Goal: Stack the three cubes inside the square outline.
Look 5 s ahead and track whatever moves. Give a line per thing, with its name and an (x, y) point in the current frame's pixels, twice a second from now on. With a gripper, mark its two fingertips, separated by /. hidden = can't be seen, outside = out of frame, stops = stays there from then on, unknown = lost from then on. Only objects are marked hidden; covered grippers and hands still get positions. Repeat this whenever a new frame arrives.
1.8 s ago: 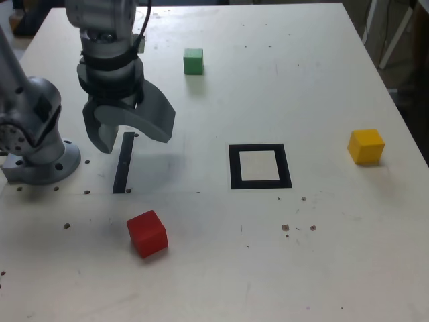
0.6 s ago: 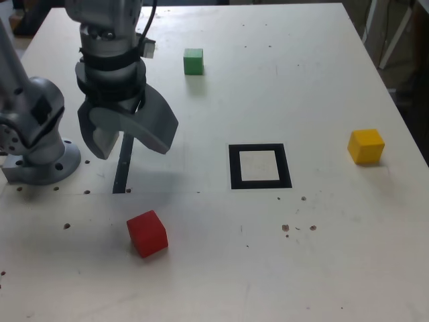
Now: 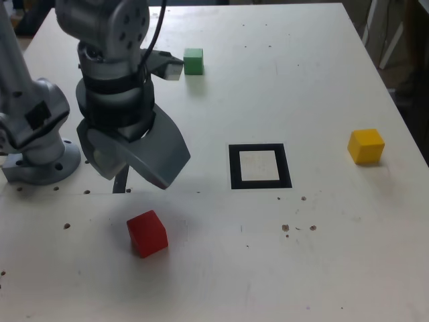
red cube: (147, 234) (147, 234) (147, 234) (147, 234) (146, 232) (151, 221) (163, 202) (176, 184) (218, 148) (248, 152) (253, 153)
gripper: (178, 195)/(121, 168) (181, 217)/(136, 176) (177, 236)/(136, 190) (173, 249)/(136, 204) (169, 249)/(140, 212) (160, 232)/(144, 214) (156, 225)/(142, 208) (189, 191)/(170, 180) (232, 153)/(211, 149) (258, 157)/(238, 154) (262, 159)/(242, 156)

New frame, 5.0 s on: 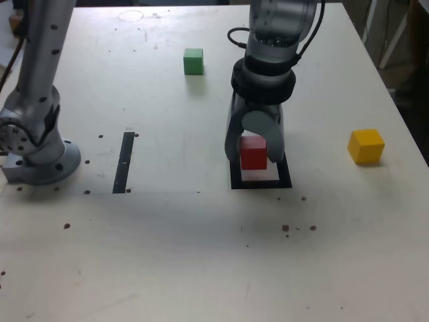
red cube: (253, 153) (256, 155) (259, 157) stops
gripper: (262, 159)/(242, 156) (274, 166)/(248, 162) (297, 163)/(241, 153) (288, 133)/(231, 127) (276, 121)/(219, 115) (309, 110)/(251, 104) (344, 119)/(284, 108) (383, 132)/(320, 125) (391, 138)/(331, 135) (395, 142)/(339, 142) (389, 154)/(343, 154)

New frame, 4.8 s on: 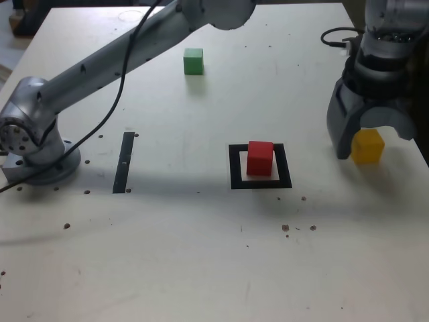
yellow cube: (366, 146) (363, 146) (360, 146) (342, 131) (301, 105) (263, 101) (258, 114) (260, 125) (262, 134) (261, 141) (260, 142)
gripper: (397, 148)/(343, 149) (371, 155)/(345, 155) (365, 154)/(347, 155) (349, 142)/(332, 142) (308, 117)/(289, 114) (272, 112)/(252, 110) (265, 127)/(245, 125) (269, 136)/(250, 134) (268, 146)/(249, 144) (297, 153)/(246, 147) (303, 146)/(243, 140)

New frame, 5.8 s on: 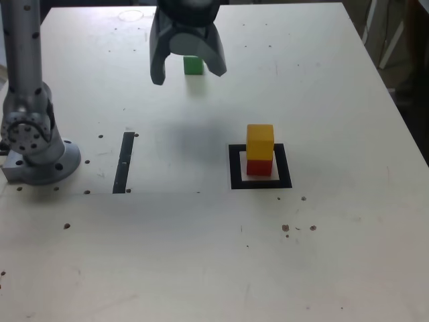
green cube: (194, 62) (194, 62) (194, 62) (194, 62) (194, 62) (191, 62) (187, 62) (190, 59) (210, 50) (234, 72) (249, 98)
gripper: (213, 85)/(161, 75) (198, 58)/(147, 46) (207, 48)/(159, 36) (212, 62)/(169, 51) (213, 73)/(177, 63) (192, 70)/(175, 65) (190, 70)/(177, 65) (192, 61)/(179, 56) (214, 51)/(199, 45) (245, 78)/(228, 74) (253, 105)/(236, 101)

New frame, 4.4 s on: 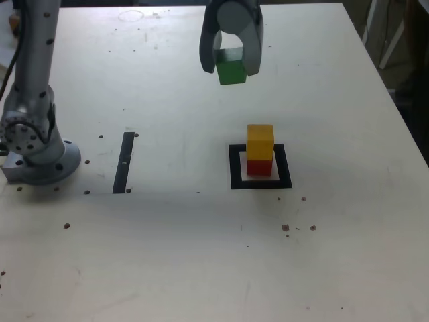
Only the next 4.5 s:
green cube: (231, 66) (247, 95) (257, 111) (258, 115) (261, 121) stops
gripper: (237, 75)/(221, 70) (253, 102)/(236, 98) (260, 119)/(243, 114) (261, 122)/(245, 117) (300, 131)/(240, 113) (299, 128)/(239, 109) (258, 90)/(193, 75) (193, 109)/(131, 91) (171, 137)/(111, 123) (158, 157)/(100, 144)

